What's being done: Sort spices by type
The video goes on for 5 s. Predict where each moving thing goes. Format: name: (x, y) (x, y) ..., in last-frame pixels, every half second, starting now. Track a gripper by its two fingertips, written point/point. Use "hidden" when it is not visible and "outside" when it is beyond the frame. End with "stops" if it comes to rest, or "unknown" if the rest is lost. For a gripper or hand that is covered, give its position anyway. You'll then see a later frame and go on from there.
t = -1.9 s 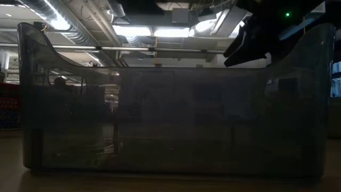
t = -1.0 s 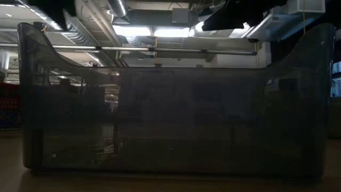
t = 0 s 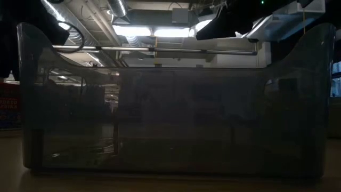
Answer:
red smoked paprika tin: (7, 106) (7, 106) (7, 106) (7, 106) (7, 106) (14, 99) (102, 71) (126, 87) (149, 102) (168, 114) (168, 115)
left gripper: (2, 81)/(23, 83) (0, 100)/(26, 101) (0, 103)/(23, 103) (0, 104)/(21, 104) (1, 105)/(19, 105) (8, 98)/(22, 98) (94, 70)/(108, 67) (119, 84)/(131, 81) (143, 98)/(155, 95) (162, 109)/(175, 107) (151, 78)/(157, 76)
right gripper: (197, 39)/(196, 36) (198, 39)/(197, 36) (198, 39)/(197, 36) (198, 39)/(197, 36) (198, 39)/(197, 36) (199, 38)/(198, 35) (208, 36)/(206, 33) (211, 42)/(209, 39) (215, 48)/(213, 45) (217, 52)/(215, 50) (217, 51)/(215, 48)

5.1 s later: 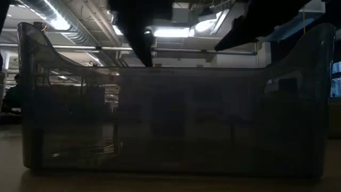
red smoked paprika tin: (168, 115) (168, 115) (168, 115) (168, 115) (174, 106) (209, 87) (264, 62) (294, 63) (308, 82) (309, 93) hidden
left gripper: (149, 70)/(152, 68) (150, 66)/(153, 63) (149, 63)/(151, 60) (147, 59)/(148, 56) (147, 60)/(148, 56) (147, 59)/(148, 56) (147, 59)/(148, 56) (148, 58)/(149, 55) stops
right gripper: (216, 51)/(215, 48) (199, 61)/(197, 58) (182, 83)/(184, 79) (166, 106)/(172, 100) (172, 99)/(176, 95) (207, 80)/(210, 76) (262, 53)/(264, 48) (292, 55)/(295, 50) (306, 75)/(310, 71) (307, 86)/(311, 83) (302, 99)/(307, 96)

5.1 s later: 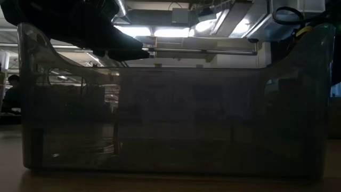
left gripper: (149, 57)/(150, 53) (148, 57)/(150, 54) (148, 57)/(149, 54) (148, 57)/(149, 54) (149, 57)/(150, 53) (148, 56)/(150, 52) (149, 48)/(151, 45) (147, 23)/(150, 21) (97, 17)/(101, 15) (5, 17)/(9, 15) outside
right gripper: (301, 101)/(306, 99) (301, 105)/(307, 102) (300, 108)/(307, 106) (299, 110)/(308, 107) (298, 103)/(309, 99) (287, 82)/(294, 78) (260, 57)/(259, 53) (234, 58)/(231, 54) (212, 40)/(210, 36) (200, 36)/(199, 26) (205, 46)/(203, 41)

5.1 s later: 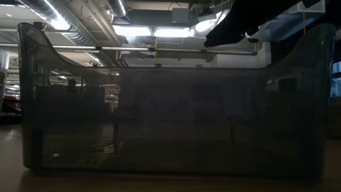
red spice tin: hidden hidden hidden hidden hidden hidden hidden (128, 105) (141, 114) stops
left gripper: outside outside outside outside outside outside outside (124, 102)/(133, 100) (137, 104)/(148, 102) (131, 76)/(142, 76) (109, 53)/(115, 54)
right gripper: (206, 47)/(204, 43) (205, 46)/(204, 42) (205, 45)/(204, 42) (205, 45)/(204, 42) (205, 45)/(204, 42) (207, 50)/(205, 46) (210, 56)/(208, 52) (213, 62)/(211, 58) (215, 64)/(213, 60) (216, 64)/(213, 61) (213, 62)/(211, 58)

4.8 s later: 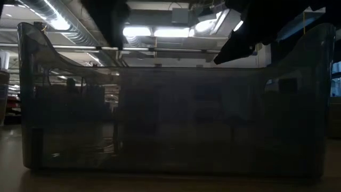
red spice tin: (141, 114) (141, 114) (141, 114) (141, 114) (141, 114) (141, 114) (157, 100) (223, 55) (288, 42) (336, 67) (338, 93)
left gripper: (112, 47)/(121, 50) (106, 63)/(111, 62) (108, 76)/(112, 74) (109, 80)/(113, 78) (109, 81)/(113, 78) (110, 79)/(114, 77) (110, 78)/(115, 75) (111, 75)/(115, 73) (113, 73)/(117, 70) (117, 70)/(120, 67) (120, 67)/(123, 64)
right gripper: (216, 64)/(214, 60) (200, 58)/(197, 52) (171, 55)/(166, 43) (152, 77)/(144, 67) (147, 100)/(135, 91) (143, 107)/(138, 101) (158, 94)/(156, 90) (220, 48)/(220, 43) (286, 35)/(288, 30) (334, 61)/(337, 57) (336, 85)/(340, 82)

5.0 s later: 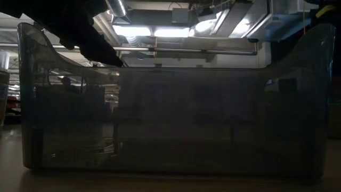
red spice tin: (338, 93) (337, 104) (336, 107) stops
left gripper: (120, 67)/(123, 64) (120, 67)/(123, 64) (120, 67)/(123, 64) (115, 57)/(118, 55) (107, 41)/(111, 38) (108, 25)/(113, 23) (121, 10)/(126, 9) (71, 23)/(76, 22) (44, 34)/(49, 33) (30, 42)/(37, 41) (17, 51)/(25, 50)
right gripper: (336, 85)/(340, 82) (334, 96)/(340, 94) (327, 86)/(338, 84) (307, 68)/(316, 66) (279, 49)/(282, 46) (256, 42)/(253, 38) (238, 51)/(233, 46) (230, 54)/(227, 51) (228, 58)/(225, 54) (228, 61)/(225, 57) (229, 63)/(225, 59)

